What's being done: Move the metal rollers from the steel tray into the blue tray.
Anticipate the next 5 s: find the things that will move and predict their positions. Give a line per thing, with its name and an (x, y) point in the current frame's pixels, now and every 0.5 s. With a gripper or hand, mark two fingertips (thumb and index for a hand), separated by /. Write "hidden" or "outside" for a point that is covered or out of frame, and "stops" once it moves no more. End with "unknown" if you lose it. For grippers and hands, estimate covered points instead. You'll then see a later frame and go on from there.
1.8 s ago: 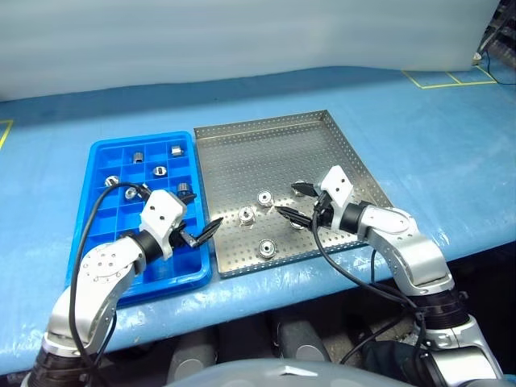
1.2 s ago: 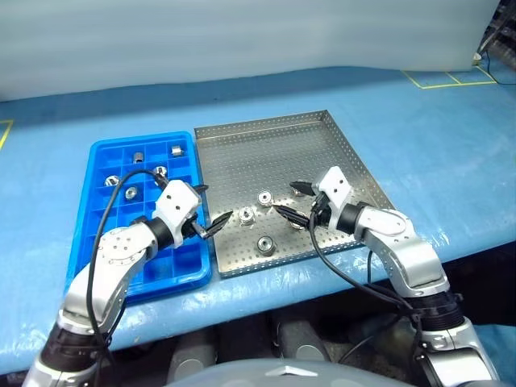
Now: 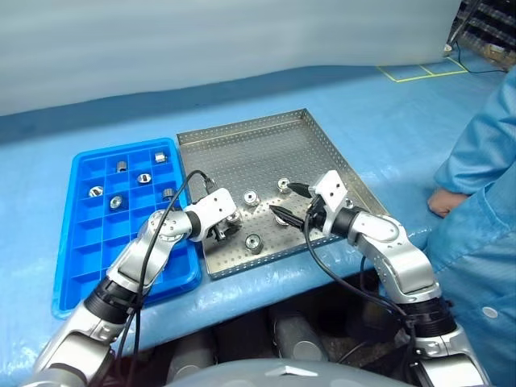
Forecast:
metal roller: (233, 217) (199, 200) (130, 182) (99, 198) hidden (98, 226) (94, 230) (90, 233) stops
metal roller: (254, 244) (252, 244) (257, 245) (269, 246) (271, 246) (264, 245) (258, 245) (255, 246) (258, 236) (248, 219) (226, 203)
metal roller: (251, 198) (249, 199) (255, 199) (269, 200) (271, 200) (263, 199) (256, 198) (253, 198) stops
metal roller: (283, 218) (281, 217) (281, 217) hidden (306, 224) (297, 221) (290, 219) (287, 218) stops
metal roller: (285, 185) (282, 185) (281, 185) hidden (305, 192) (297, 189) (290, 186) hidden hidden hidden (285, 185)
metal roller: (346, 205) (343, 205) (349, 208) (366, 217) hidden hidden hidden hidden hidden hidden hidden
left gripper: (228, 211)/(239, 226) (194, 197)/(206, 205) (124, 181)/(140, 185) (92, 197)/(109, 199) (162, 169)/(186, 179) (225, 186)/(247, 206) (246, 217)/(263, 240) (248, 228)/(264, 248) (248, 231)/(263, 250) (238, 214)/(254, 231) (221, 186)/(239, 200)
right gripper: (287, 185)/(269, 206) (276, 187)/(259, 208) (263, 187)/(246, 208) (260, 182)/(243, 202) (277, 179)/(259, 199) (306, 178)/(286, 198) (319, 178)/(297, 197) (317, 178)/(296, 198) (315, 178)/(294, 198) (313, 177)/(291, 197) (311, 175)/(289, 196)
human hand: (442, 214)/(432, 210) (441, 215)/(430, 210) (450, 223)/(439, 216) (468, 238)/(457, 231) (472, 242)/(461, 234) (355, 198)/(349, 191) (268, 182)/(263, 177) (273, 214)/(253, 217) (274, 232)/(251, 233) (325, 221)/(306, 219) (415, 201)/(397, 203)

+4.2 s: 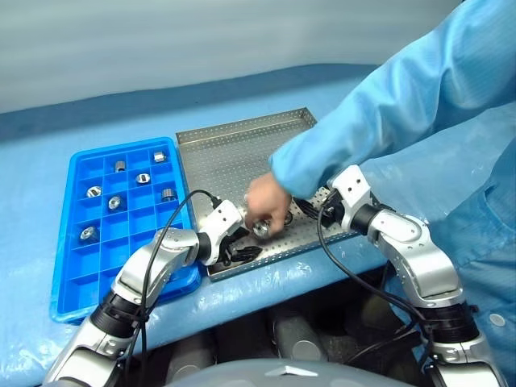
metal roller: (89, 235) (89, 234) (88, 234) (87, 235) (82, 238) (80, 238) hidden (112, 215) (118, 212) (118, 212) (88, 232)
metal roller: (261, 229) (239, 212) (217, 196) (215, 198) (208, 193) (223, 165) (137, 194) (102, 255) (109, 268) hidden (82, 291)
metal roller: (251, 198) (251, 198) (251, 198) (254, 196) (252, 196) (252, 195) (256, 194) (279, 198) (282, 198) (281, 196) (258, 194)
metal roller: (285, 218) (285, 218) (285, 218) (284, 218) (281, 218) (281, 218) (284, 218) hidden hidden (307, 225) (285, 218)
metal roller: hidden hidden (285, 185) (285, 185) (281, 185) (281, 185) (285, 185) hidden (312, 190) hidden (286, 185)
metal roller: hidden hidden hidden hidden hidden hidden (345, 206) (370, 219) (374, 221) hidden hidden
left gripper: (248, 231)/(262, 249) (231, 203)/(248, 219) (214, 175)/(234, 188) (212, 188)/(227, 198) (206, 188)/(217, 194) (223, 160)/(234, 165) (133, 189)/(147, 197) (95, 248)/(114, 254) (89, 238)/(119, 244) (192, 172)/(213, 181) (236, 176)/(252, 189)
right gripper: (314, 177)/(293, 198) (312, 176)/(291, 196) (310, 175)/(289, 195) (307, 175)/(286, 195) (304, 175)/(283, 194) (299, 180)/(277, 198) (253, 182)/(235, 206) (248, 185)/(232, 210) (247, 185)/(231, 210) (281, 173)/(262, 198) (298, 181)/(277, 204)
human hand: (270, 233)/(251, 229) (361, 213)/(342, 212) (451, 193)/(434, 196) (447, 205)/(434, 201) (442, 207)/(429, 200) (441, 206)/(428, 199) (446, 210)/(433, 202) (477, 237)/(464, 228) (484, 242)/(469, 233) (481, 239)/(468, 231) (380, 206)/(371, 201)

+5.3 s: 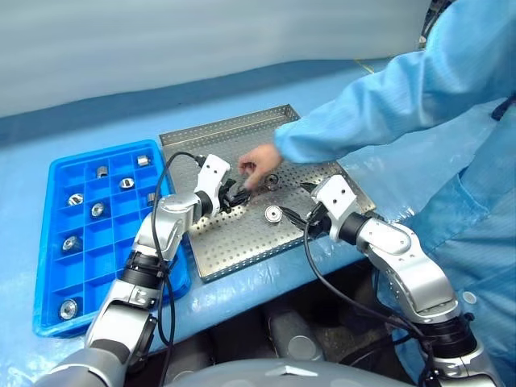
metal roller: (72, 244) (70, 246) (69, 246) (69, 246) (72, 244) (73, 243) (73, 242) (73, 242) hidden (111, 215) hidden
metal roller: (69, 309) (68, 310) (67, 310) (67, 310) hidden hidden hidden hidden (86, 287) hidden hidden
metal roller: (245, 193) hidden hidden (238, 237) (235, 235) (239, 235) (233, 211) (183, 200) (122, 220) (131, 231) hidden
metal roller: (272, 181) (271, 183) (270, 184) (270, 182) (272, 182) (273, 182) (274, 183) (281, 184) (297, 187) (306, 189) (303, 188)
metal roller: hidden hidden hidden hidden hidden hidden hidden (341, 204) (358, 212) (367, 216) hidden
left gripper: (235, 181)/(250, 194) (227, 176)/(243, 187) (221, 174)/(238, 183) (220, 177)/(237, 188) (231, 210)/(240, 229) (234, 227)/(243, 243) (228, 205)/(239, 219) (176, 199)/(193, 209) (110, 221)/(134, 227) (142, 216)/(166, 224) (180, 193)/(207, 206)
right gripper: (300, 184)/(279, 206) (298, 182)/(278, 205) (298, 181)/(277, 203) (298, 181)/(276, 202) (297, 181)/(277, 202) (292, 184)/(273, 208) (276, 203)/(260, 229) (258, 214)/(244, 243) (247, 212)/(235, 242) (267, 203)/(253, 226) (302, 198)/(283, 212)
human hand: (248, 188)/(241, 172) (257, 190)/(246, 184) (256, 208)/(240, 209) (289, 174)/(279, 172) (411, 189)/(403, 185) (437, 200)/(429, 197) (438, 200)/(431, 197) (448, 207)/(440, 204) (469, 223)/(461, 221) (481, 233)/(472, 230) (471, 233)/(462, 228)

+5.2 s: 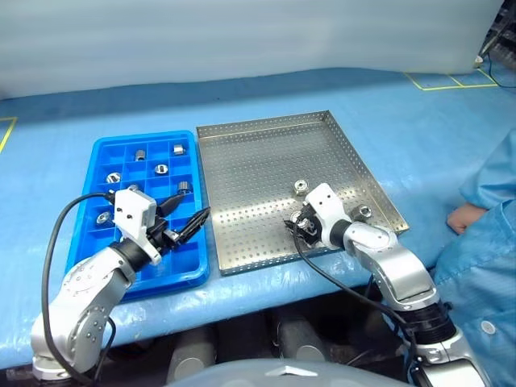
metal roller: (104, 219) (102, 219) hidden (111, 214) (114, 214) (120, 209) (124, 207) (126, 206) (113, 214) (101, 221) (102, 220)
metal roller: hidden hidden hidden (100, 273) (102, 273) (108, 268) (110, 264) hidden hidden hidden hidden
metal roller: hidden hidden hidden (135, 237) (137, 236) (142, 232) (145, 230) (148, 229) hidden hidden hidden
metal roller: (298, 219) (294, 214) (196, 197) (184, 199) (184, 199) (181, 195) (181, 195) (178, 202) hidden hidden (248, 202)
metal roller: (301, 187) (299, 187) (302, 187) (307, 189) (310, 190) (316, 193) (321, 194) (322, 195) hidden (300, 188) (301, 188)
metal roller: (361, 213) (360, 212) (362, 214) (368, 217) (371, 219) (377, 224) (383, 229) (385, 230) hidden (362, 214) (364, 215)
left gripper: (184, 194)/(210, 207) (176, 193)/(202, 205) (121, 202)/(152, 201) (99, 206)/(132, 204) (96, 217)/(127, 216) (95, 227)/(129, 226) (99, 235)/(132, 231) (110, 227)/(143, 223) (188, 182)/(214, 191) (196, 185)/(224, 191) (189, 188)/(216, 196)
right gripper: (304, 206)/(284, 221) (298, 205)/(280, 214) (193, 186)/(181, 205) (182, 190)/(170, 207) (181, 189)/(169, 207) (180, 186)/(168, 205) (179, 186)/(168, 204) (168, 154)/(152, 179) (290, 166)/(270, 184) (306, 181)/(287, 189) (307, 182)/(292, 189)
human hand: (461, 233)/(451, 226) (460, 231)/(450, 224) (463, 234)/(452, 227) (470, 240)/(460, 233) (473, 243)/(463, 236) (480, 251)/(471, 243) (488, 258)/(478, 251) (490, 262)/(481, 254) (310, 125)/(300, 123) (161, 202)/(148, 198) (236, 203)/(224, 198)

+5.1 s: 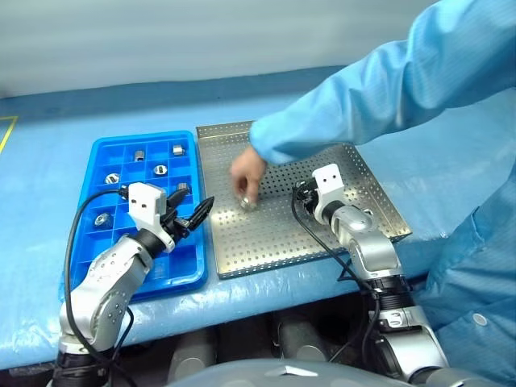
metal roller: (102, 220) (106, 218) (112, 214) (119, 210) (118, 210) (114, 212) (110, 214) (108, 215) (112, 214) (118, 210) (125, 205)
metal roller: hidden hidden (135, 236) (141, 232) (142, 233) hidden hidden hidden (137, 236) (140, 233) (145, 228)
metal roller: (248, 202) hidden hidden (254, 212) (251, 213) (250, 212) (249, 211) (243, 206) (206, 189) (180, 188) (179, 203)
metal roller: (302, 188) (239, 207) (174, 232) (167, 256) (160, 258) (161, 262) (161, 265) (161, 266) (163, 265) (167, 262) (172, 259)
metal roller: (364, 215) (367, 218) (371, 222) (376, 226) (375, 225) (372, 223) (369, 221) (367, 220) (370, 222) (375, 226) (382, 230)
left gripper: (188, 189)/(214, 197) (140, 204)/(169, 213) (98, 219)/(130, 228) (104, 220)/(137, 227) (117, 214)/(148, 223) (140, 208)/(169, 217) (164, 202)/(190, 211) (166, 200)/(192, 209) (134, 206)/(163, 213) (120, 211)/(150, 217) (132, 213)/(161, 219)
right gripper: (307, 182)/(293, 189) (241, 198)/(228, 213) (176, 220)/(165, 244) (170, 244)/(160, 268) (171, 241)/(160, 264) (206, 223)/(193, 242) (241, 204)/(225, 220) (252, 202)/(239, 214) (213, 186)/(201, 201) (188, 175)/(175, 195) (189, 176)/(172, 200)
human hand: (252, 203)/(239, 198) (374, 225)/(363, 221) (492, 240)/(483, 237) (493, 252)/(485, 248) (494, 252)/(486, 249) (496, 257)/(487, 255) (498, 262)/(488, 260) outside outside outside outside

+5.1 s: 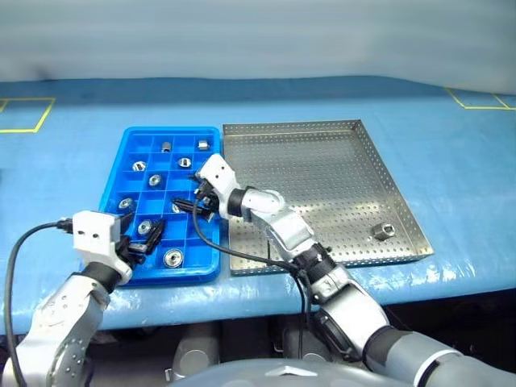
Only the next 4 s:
metal roller: (126, 204) (119, 209) (109, 215) (107, 216) (106, 217) (116, 211) hidden (107, 215) (107, 216)
metal roller: hidden (104, 267) (96, 275) (97, 275) hidden hidden hidden hidden hidden
metal roller: (146, 227) hidden (130, 238) (129, 238) hidden hidden (142, 229) hidden hidden
metal roller: (178, 206) hidden hidden hidden (162, 214) (168, 211) (173, 209) (166, 212) hidden
metal roller: (173, 258) hidden hidden hidden (159, 266) (165, 262) (169, 260) (162, 265) (159, 266)
metal roller: (383, 231) hidden hidden hidden (290, 189) (230, 213) (195, 229) (188, 234) (186, 236)
left gripper: (134, 213)/(164, 219) (185, 199)/(212, 209) (203, 196)/(229, 206) (194, 198)/(219, 207) (159, 200)/(186, 208) (131, 206)/(161, 211) (128, 203)/(159, 207) (168, 190)/(196, 200) (179, 187)/(210, 202)
right gripper: (189, 176)/(172, 201) (293, 181)/(277, 198) (353, 201)/(339, 211) (351, 196)/(338, 204) (293, 177)/(280, 188) (228, 182)/(211, 200) (220, 164)/(201, 184) (296, 162)/(276, 182) (314, 159)/(288, 180)

